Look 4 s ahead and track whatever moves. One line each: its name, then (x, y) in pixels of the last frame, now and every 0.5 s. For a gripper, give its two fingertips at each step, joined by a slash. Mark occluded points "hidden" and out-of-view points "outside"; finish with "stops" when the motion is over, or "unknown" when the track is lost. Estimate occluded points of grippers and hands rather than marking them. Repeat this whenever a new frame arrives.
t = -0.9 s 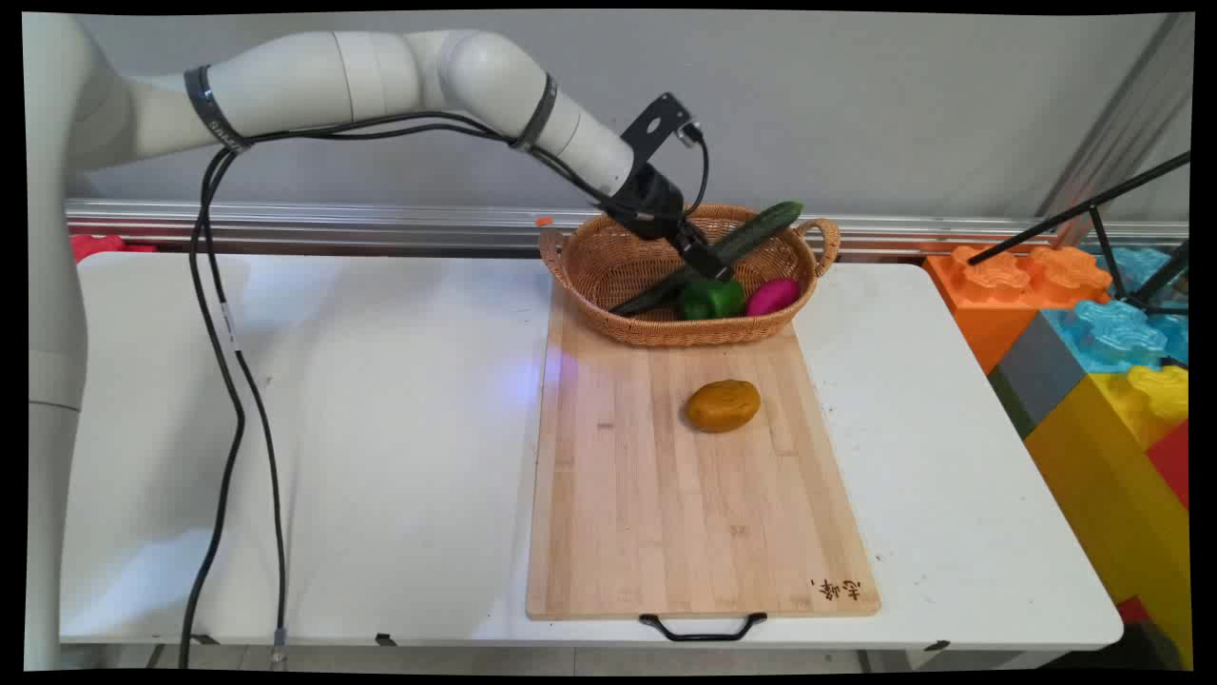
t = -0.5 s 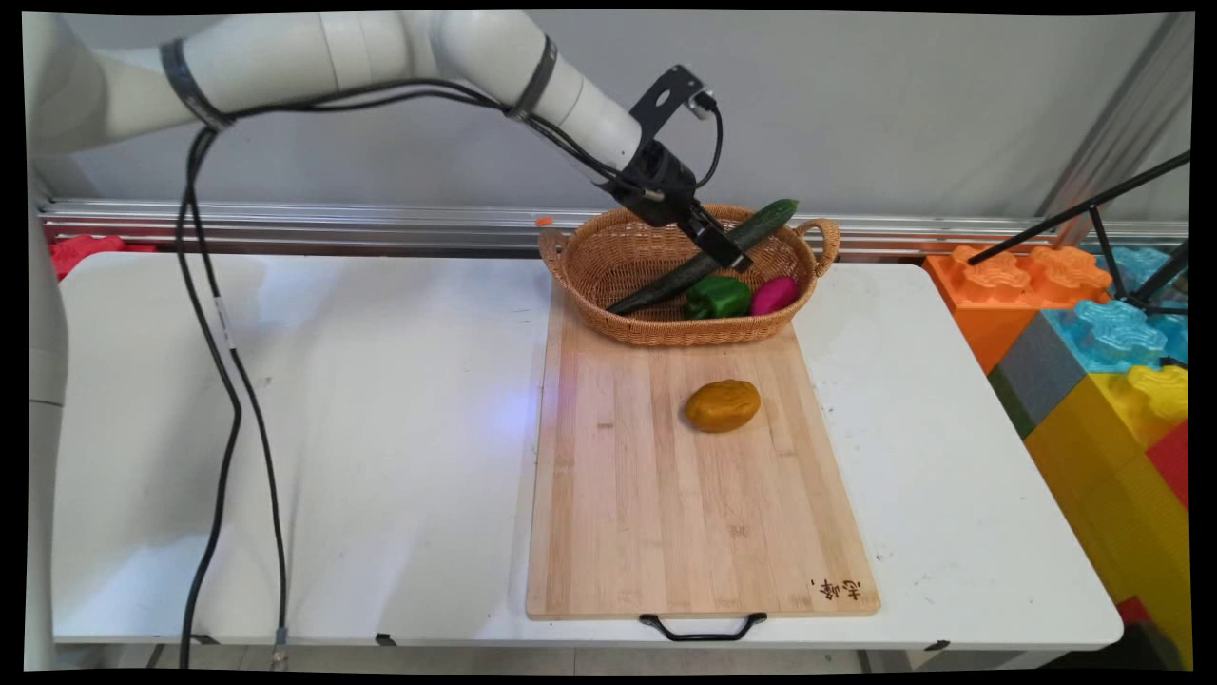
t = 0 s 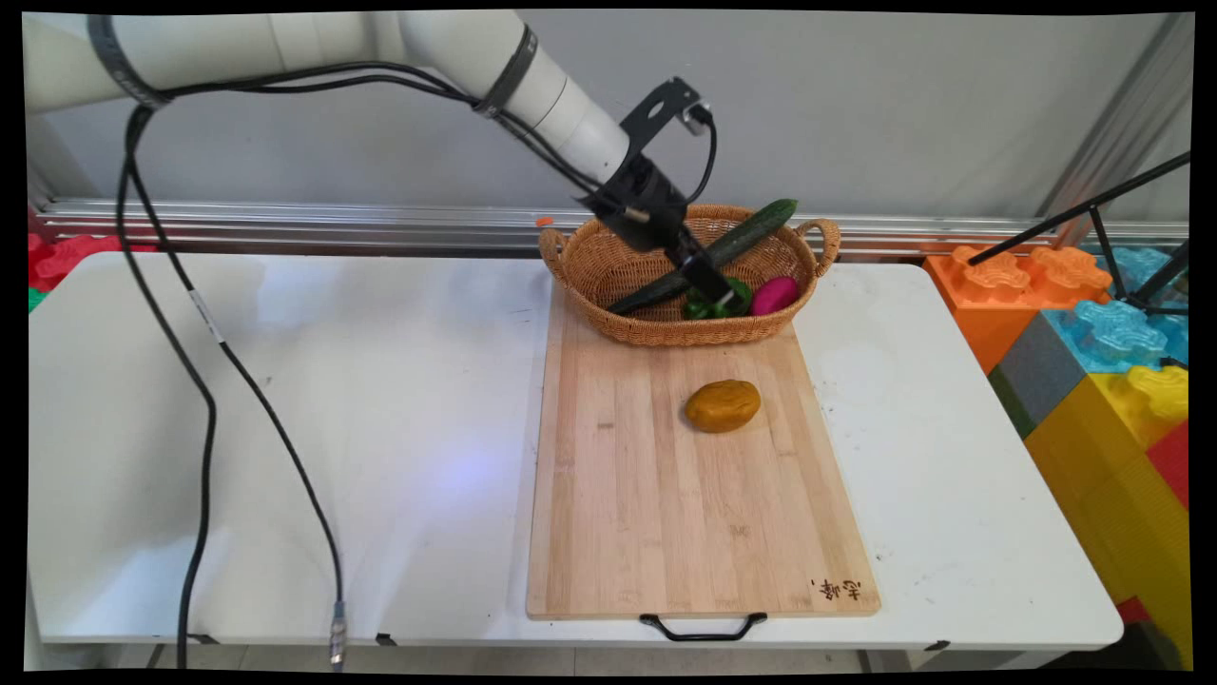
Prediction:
yellow-brown potato: (723, 405) (723, 405) (723, 405) (723, 406) (727, 401) (744, 326) (724, 230) (670, 210) (646, 225)
black robot gripper: (732, 306)/(723, 280) (728, 378)/(719, 346) (736, 414)/(725, 378) (740, 427)/(729, 393) (743, 418)/(733, 390) (762, 341)/(753, 315) (742, 240)/(733, 219) (687, 220)/(680, 201) (662, 236)/(658, 215)

